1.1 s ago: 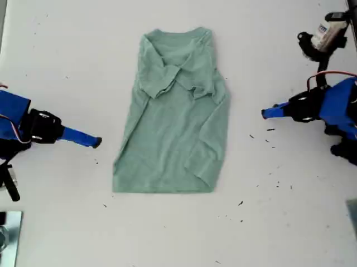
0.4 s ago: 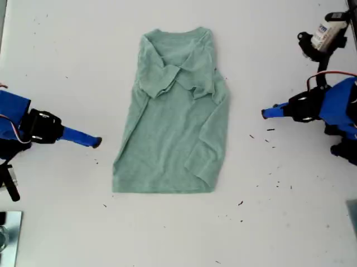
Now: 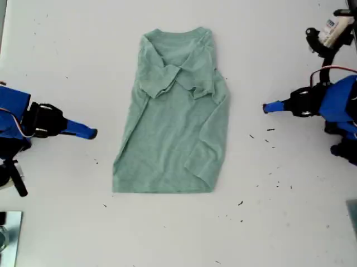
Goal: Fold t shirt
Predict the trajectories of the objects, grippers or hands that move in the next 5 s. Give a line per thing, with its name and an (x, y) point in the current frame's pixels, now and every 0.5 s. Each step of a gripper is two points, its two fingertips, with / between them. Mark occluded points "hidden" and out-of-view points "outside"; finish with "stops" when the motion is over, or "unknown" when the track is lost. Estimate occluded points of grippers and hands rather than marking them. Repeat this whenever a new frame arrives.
green t-shirt: (174, 117) (174, 117) (174, 117) (174, 117) (174, 117) (174, 117) (170, 118) (154, 122) (158, 120) (167, 118) (165, 117)
robot's left gripper: (93, 138)/(94, 138) (93, 145)/(101, 140) (74, 161)/(74, 161) (82, 183)/(92, 185) (94, 174)/(119, 177) (105, 169)/(126, 172) (107, 167)/(108, 167) (94, 164)/(95, 164) (125, 173)/(126, 173) (152, 173)/(168, 178) (110, 150)/(122, 152)
robot's right gripper: (276, 106)/(268, 108) (272, 120)/(269, 119) (273, 120)/(271, 120) (272, 122)/(271, 121) (272, 125)/(270, 125) (272, 133)/(271, 133) (272, 134)/(271, 134) (272, 135)/(271, 135) (273, 137)/(271, 137) (273, 139)/(271, 139) (272, 133)/(269, 133)

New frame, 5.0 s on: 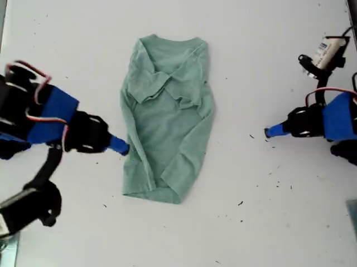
green t-shirt: (165, 117) (165, 117) (165, 117) (165, 117) (165, 117) (166, 120) (166, 123) (167, 123) (166, 114) (166, 105) (166, 98)
robot's left gripper: (110, 150)/(122, 152) (82, 156)/(82, 156) (85, 156)/(85, 156) (108, 164)/(129, 171) (119, 168)/(139, 176) (132, 176)/(135, 177) (148, 206)/(148, 207) (172, 151)/(172, 151) (157, 78)/(170, 79) (86, 62)/(90, 58) (97, 118)/(99, 117)
robot's right gripper: (272, 133)/(269, 133) (272, 132)/(271, 132) (268, 141)/(267, 141) (194, 163)/(170, 176) (198, 173)/(176, 184) (195, 179)/(191, 181) (205, 197)/(203, 199) (196, 134)/(194, 136) (190, 61)/(171, 65) (259, 73)/(253, 71) (272, 116)/(266, 116)

